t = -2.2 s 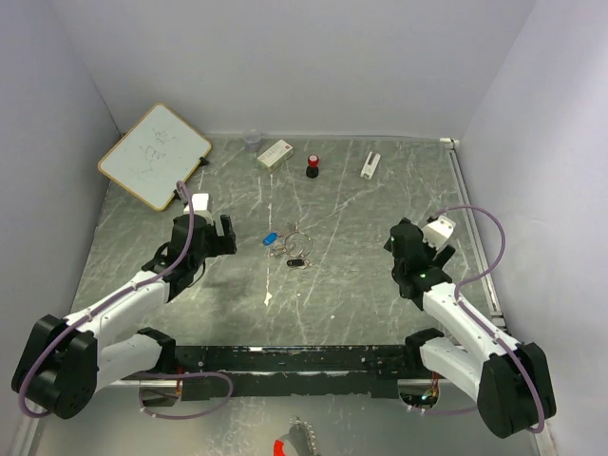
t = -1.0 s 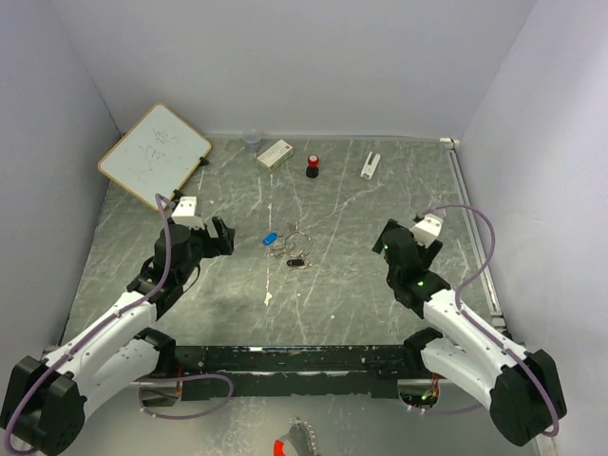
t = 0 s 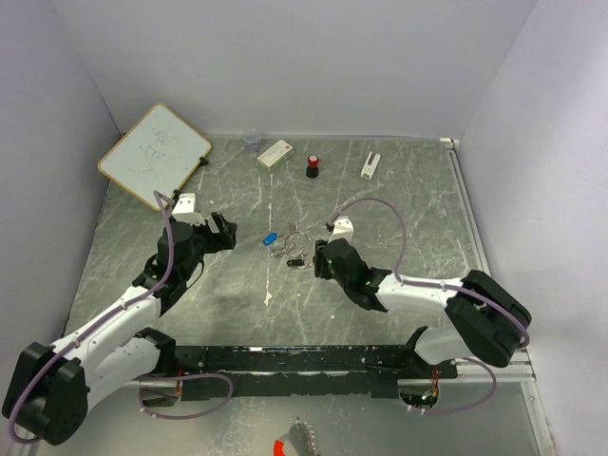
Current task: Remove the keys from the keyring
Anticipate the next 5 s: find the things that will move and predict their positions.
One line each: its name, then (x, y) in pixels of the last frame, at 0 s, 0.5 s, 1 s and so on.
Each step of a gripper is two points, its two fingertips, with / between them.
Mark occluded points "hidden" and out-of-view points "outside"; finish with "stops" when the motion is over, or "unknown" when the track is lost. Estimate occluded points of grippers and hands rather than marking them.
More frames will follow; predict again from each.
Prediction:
metal keyring with keys and blue tag: (289, 242) (288, 242) (288, 242) (287, 241) (290, 237) (300, 228) (299, 233) (298, 230) (296, 238) (294, 244) (293, 242)
robot's left gripper: (207, 225)/(234, 224) (205, 226)/(232, 224) (204, 226)/(232, 224) (204, 226)/(231, 224) (217, 221)/(239, 224) (253, 209)/(266, 220) (276, 217)/(284, 231) (276, 217)/(285, 232) (275, 216)/(285, 231) (274, 214)/(284, 230) (281, 222)/(288, 235)
robot's right gripper: (315, 258)/(326, 256) (307, 257)/(315, 255) (305, 262)/(313, 260) (304, 260)/(306, 260) (300, 228)/(302, 228) (304, 220)/(306, 219) (304, 222)/(306, 222) (302, 224)/(303, 223) (299, 227)/(301, 226) stops

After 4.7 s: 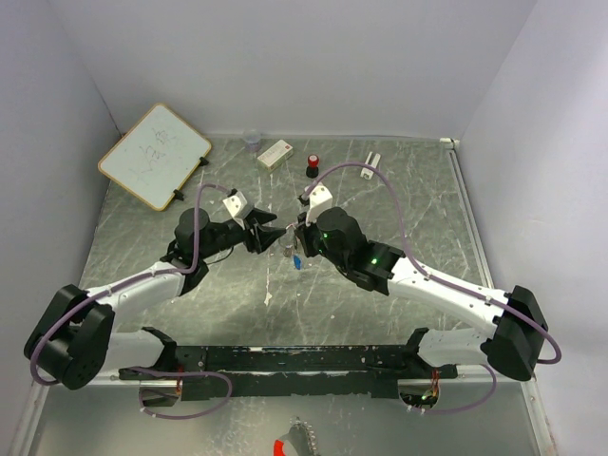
metal keyring with keys and blue tag: (294, 245) (292, 238) (288, 238) (285, 231) (281, 213) (282, 206) (285, 212) (289, 218) (291, 223) stops
black key tag: hidden hidden hidden hidden hidden (297, 229) (299, 233) (299, 238) (298, 242) stops
robot's left gripper: (277, 217)/(286, 231) (283, 222)/(290, 234) (289, 222)/(293, 230) (288, 220)/(288, 220) (282, 194)/(282, 194) (283, 193)/(283, 193) (285, 197)/(285, 197) (288, 203)/(288, 203) (291, 209)/(291, 209) stops
robot's right gripper: (296, 231)/(298, 230) (297, 230)/(298, 229) (294, 231)/(296, 230) (293, 226)/(295, 225) (299, 232)/(304, 230) (305, 242)/(314, 237) (297, 242)/(308, 234) (296, 239)/(309, 230) stops

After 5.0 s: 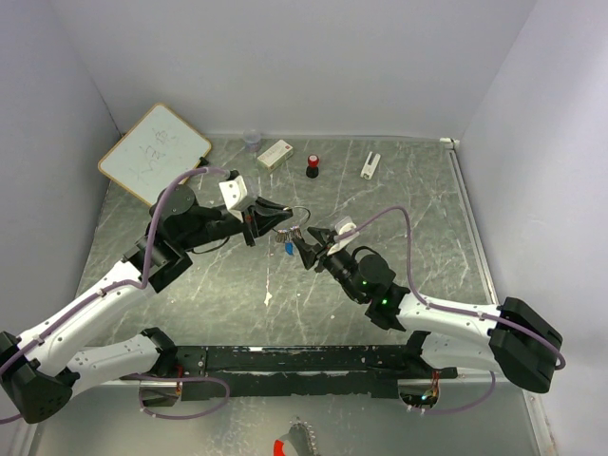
metal keyring with keys and blue tag: (293, 226) (291, 223) (288, 219) (312, 249) (316, 249) (310, 250) (298, 243) (317, 262) (312, 266) (306, 254) (316, 255)
robot's left gripper: (292, 212)/(292, 212) (289, 207)/(289, 207) (273, 184)/(279, 190) (273, 198)/(281, 205) (281, 204)/(289, 216) (285, 212)/(294, 229) (288, 214)/(297, 231) (294, 227)/(300, 247) (299, 237)/(302, 259) (301, 232)/(306, 253) (303, 228)/(309, 248)
robot's right gripper: (294, 237)/(307, 228) (297, 232)/(299, 231) (303, 232)/(304, 231) (308, 236)/(310, 235) (305, 229)/(307, 228) (306, 227)/(308, 226) (310, 234)/(312, 233) (311, 243)/(313, 242) stops

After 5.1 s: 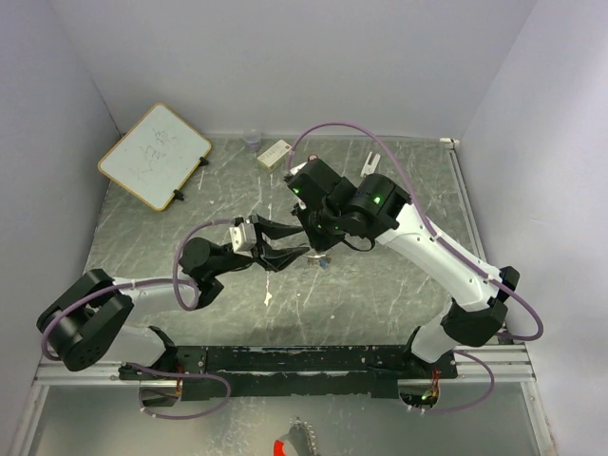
metal keyring with keys and blue tag: (317, 256) (321, 256) (319, 258) (311, 262) (301, 265) (304, 263) (310, 261) (309, 262) (314, 261) (312, 258) (307, 250)
robot's left gripper: (304, 229)/(309, 248) (312, 232)/(316, 249) (315, 235)/(317, 245) (314, 235)/(317, 246) (315, 237)/(317, 244) (315, 237)/(317, 245) (315, 236)/(317, 244) (314, 234)/(317, 245) (316, 235)/(318, 246) (317, 238)/(318, 241) (312, 230)/(312, 230)

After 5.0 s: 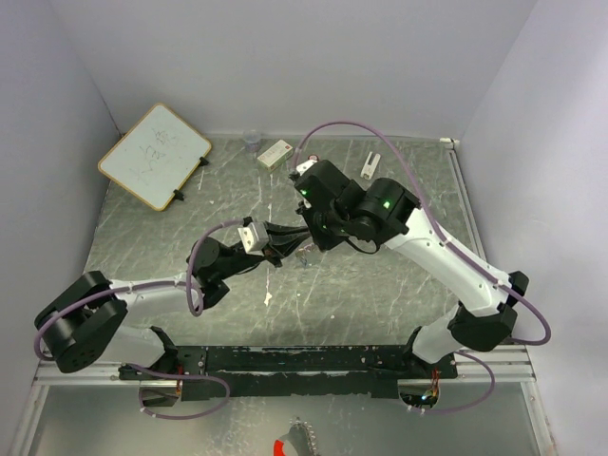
metal keyring with keys and blue tag: (307, 250) (305, 245) (299, 245) (290, 246) (280, 238) (279, 237) (282, 236) (285, 230) (289, 225) stops
robot's left gripper: (312, 229)/(312, 229) (308, 225)/(309, 225) (303, 221)/(303, 221) (290, 224)/(290, 224) (280, 219)/(280, 219) (276, 216)/(276, 217) (280, 213)/(280, 213) (285, 206)/(286, 206) (290, 205)/(290, 205) stops
robot's right gripper: (317, 240)/(319, 239) (316, 238)/(317, 237) (311, 242)/(313, 241) (319, 226)/(321, 225) (335, 216)/(337, 216) (333, 226)/(335, 226) (329, 233)/(340, 232) (312, 244)/(322, 239) (295, 249)/(303, 241) (284, 251)/(293, 243) (280, 245)/(289, 237)

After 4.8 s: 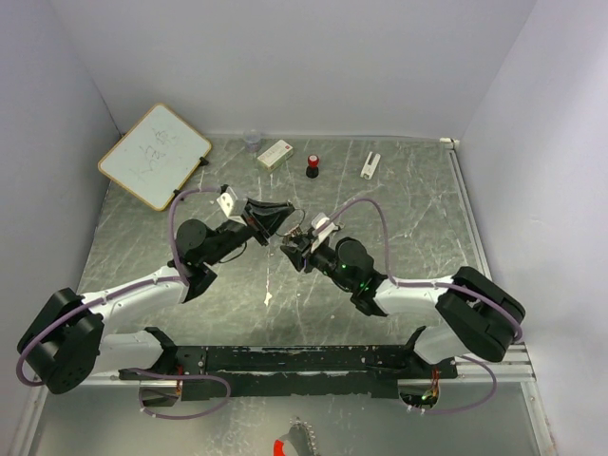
robot's left gripper: (292, 206)/(292, 206) (289, 203)/(290, 203) (287, 200)/(287, 200) (263, 190)/(273, 194) (254, 196)/(281, 209) (270, 207)/(291, 228) (286, 208)/(301, 239) (286, 209)/(301, 240) (298, 223)/(305, 253) (308, 233)/(310, 255) (313, 236)/(314, 255)
robot's right gripper: (281, 246)/(289, 238) (280, 243)/(287, 236) (282, 239)/(283, 238) (289, 232)/(291, 231) (303, 241)/(305, 241) (310, 232)/(311, 231) (305, 227)/(307, 227) (311, 241)/(313, 240) stops

